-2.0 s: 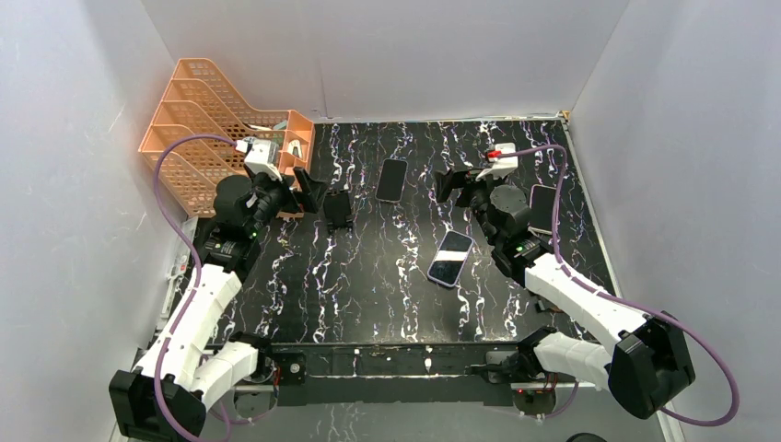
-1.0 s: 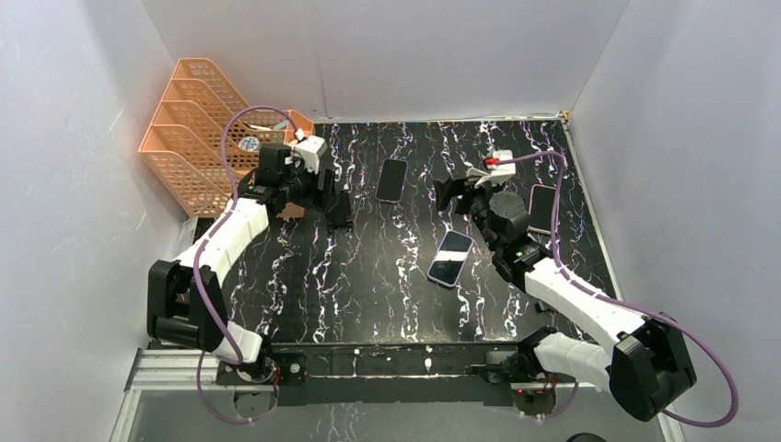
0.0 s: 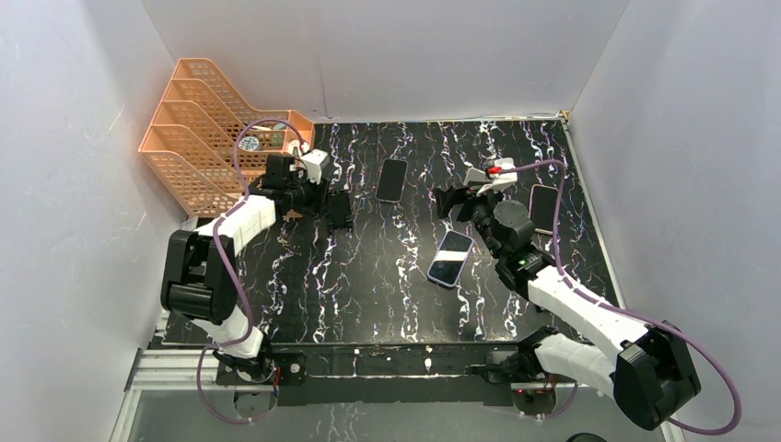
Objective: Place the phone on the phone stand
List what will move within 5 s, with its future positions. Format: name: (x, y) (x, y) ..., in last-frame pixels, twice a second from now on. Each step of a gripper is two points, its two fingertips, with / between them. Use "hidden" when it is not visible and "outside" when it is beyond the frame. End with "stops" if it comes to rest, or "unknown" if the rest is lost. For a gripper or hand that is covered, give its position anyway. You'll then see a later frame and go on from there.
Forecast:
black phone with thin pale rim: (392, 179) (392, 179) (392, 179) (392, 179) (392, 179) (392, 179) (392, 180) (393, 181) (404, 201) (404, 202) (404, 193)
robot's left gripper: (320, 206)/(330, 210) (331, 207)/(339, 210) (332, 214)/(339, 214) (311, 205)/(339, 203) (296, 181)/(330, 184) (302, 188)/(335, 193) (302, 188)/(336, 195) (303, 189)/(337, 195) (331, 224)/(359, 228) (349, 243)/(378, 243) (358, 239)/(387, 242)
robot's right gripper: (435, 186)/(468, 181) (435, 187)/(467, 182) (431, 190)/(463, 185) (403, 155)/(434, 156) (383, 170)/(411, 171) (383, 164)/(411, 164) (383, 169)/(411, 169) (385, 170)/(411, 170) (394, 187)/(420, 187) (395, 177)/(423, 179) (403, 182)/(417, 184)

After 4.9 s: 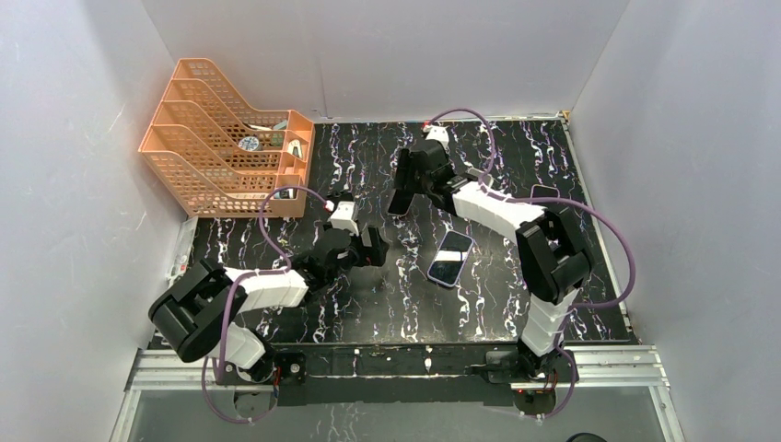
black phone with thin pale rim: (404, 194) (402, 181) (402, 179) (402, 179) (402, 179) (403, 181) (410, 197) (410, 220) (406, 235) stops
robot's left gripper: (358, 241)/(388, 244) (354, 235)/(384, 241) (352, 232)/(383, 238) (349, 235)/(380, 242) (348, 238)/(379, 245) (347, 240)/(379, 248) (348, 244)/(379, 251) (366, 249)/(393, 255) (380, 252)/(404, 257) (393, 250)/(409, 253) (402, 253)/(404, 254)
robot's right gripper: (396, 178)/(422, 181) (406, 186)/(411, 187) (381, 160)/(409, 159) (391, 155)/(420, 154) (390, 165)/(418, 164) (392, 167)/(418, 168) (397, 175)/(422, 177) (400, 205)/(425, 209) (393, 215)/(419, 218) (391, 217)/(418, 220) (393, 210)/(419, 213)

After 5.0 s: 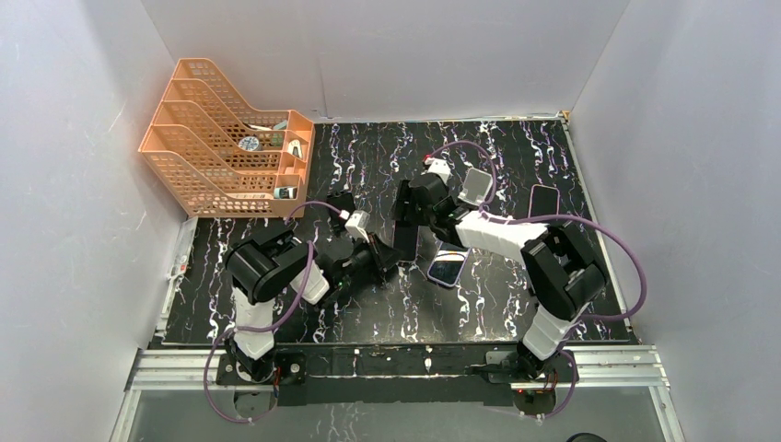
black phone with thin pale rim: (405, 237) (402, 238) (394, 242) (382, 241) (389, 241) (391, 240) (387, 232) (378, 219) (365, 217) (360, 220) (363, 225)
robot's left gripper: (403, 253)/(405, 253) (393, 252)/(395, 252) (379, 257)/(382, 258) (370, 257)/(372, 258) (381, 258)/(383, 260) (381, 257)/(383, 258) (379, 253)/(381, 254) (371, 236)/(374, 237) (370, 238)/(372, 240) (368, 243)/(370, 244) (369, 245)/(372, 247)
robot's right gripper: (393, 209)/(419, 213) (387, 206)/(410, 208) (395, 212)/(410, 207) (405, 226)/(410, 214) (404, 230)/(405, 219) (403, 227)/(403, 222) (402, 220)/(401, 218) (381, 194)/(380, 191) (361, 195)/(359, 193) (353, 205)/(348, 198) (350, 206)/(349, 205)

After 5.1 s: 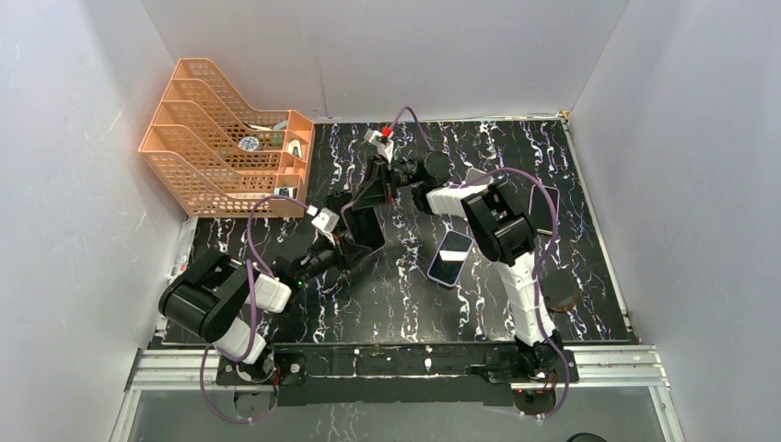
black phone with thin pale rim: (364, 226) (348, 205) (337, 196) (337, 196) (339, 199) stops
robot's left gripper: (369, 246)/(371, 247) (328, 225)/(349, 231) (302, 231)/(326, 230) (303, 235)/(328, 234) (304, 237)/(328, 235) (305, 239)/(329, 237) (305, 239)/(329, 237) (304, 239)/(329, 237) (305, 239)/(329, 237) (327, 240)/(352, 246) (347, 233)/(376, 243)
robot's right gripper: (350, 206)/(349, 205) (336, 184)/(335, 183) (327, 173)/(325, 171) (322, 181)/(321, 179) (329, 178)/(328, 176) (331, 181)/(330, 180) (331, 182)/(330, 181) (332, 187)/(329, 179) (345, 175)/(341, 162) (401, 138)/(420, 129) (437, 183)/(468, 192)

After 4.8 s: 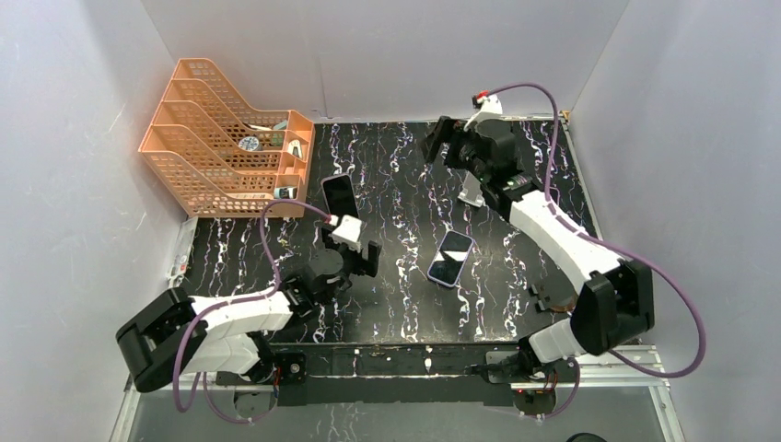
robot's left gripper: (351, 234)/(380, 245) (338, 233)/(369, 240) (345, 236)/(381, 248) (347, 241)/(382, 253) (350, 241)/(384, 254) (352, 242)/(386, 256) (356, 246)/(389, 260) (388, 256)/(416, 273) (421, 262)/(441, 281) (435, 257)/(448, 271) (436, 264)/(438, 266)
robot's right gripper: (419, 144)/(450, 146) (451, 207)/(483, 219) (447, 238)/(477, 249) (443, 230)/(472, 243) (440, 226)/(470, 237) (437, 233)/(467, 242) (440, 235)/(465, 242) (441, 235)/(466, 242) (441, 229)/(467, 236) (437, 227)/(463, 233) (435, 225)/(461, 230)

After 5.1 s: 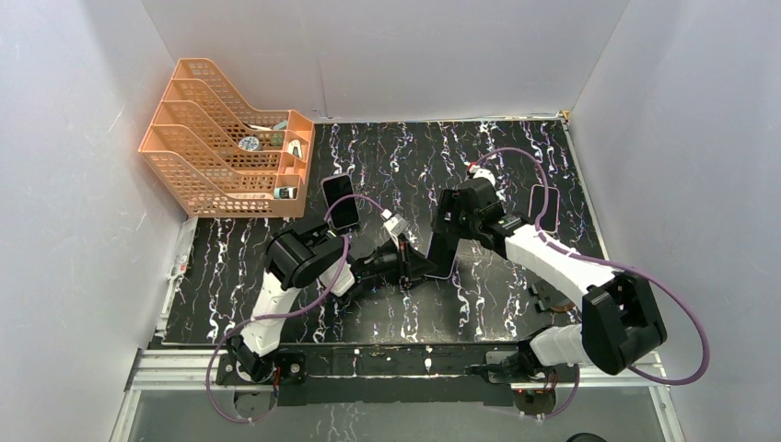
phone in lavender case: (443, 252) (439, 249) (435, 250) (437, 243) (436, 244) (439, 236) (443, 221) (454, 200) (471, 174) (476, 167) (476, 167)
robot's left gripper: (435, 264)/(437, 265) (432, 265)/(434, 266) (429, 267)/(430, 268) (430, 261)/(431, 262) (430, 262)/(431, 264) (431, 261)/(431, 262) (435, 250)/(435, 251) (449, 191)/(452, 197) (446, 180)/(451, 186) (449, 182)/(455, 188) (455, 188)/(467, 197)
robot's right gripper: (434, 223)/(462, 228) (447, 198)/(474, 194) (441, 217)/(454, 209) (443, 216)/(457, 208) (439, 220)/(451, 212) (439, 221)/(445, 216) (443, 212)/(444, 211) (461, 170)/(462, 169) (488, 149)/(489, 149) stops

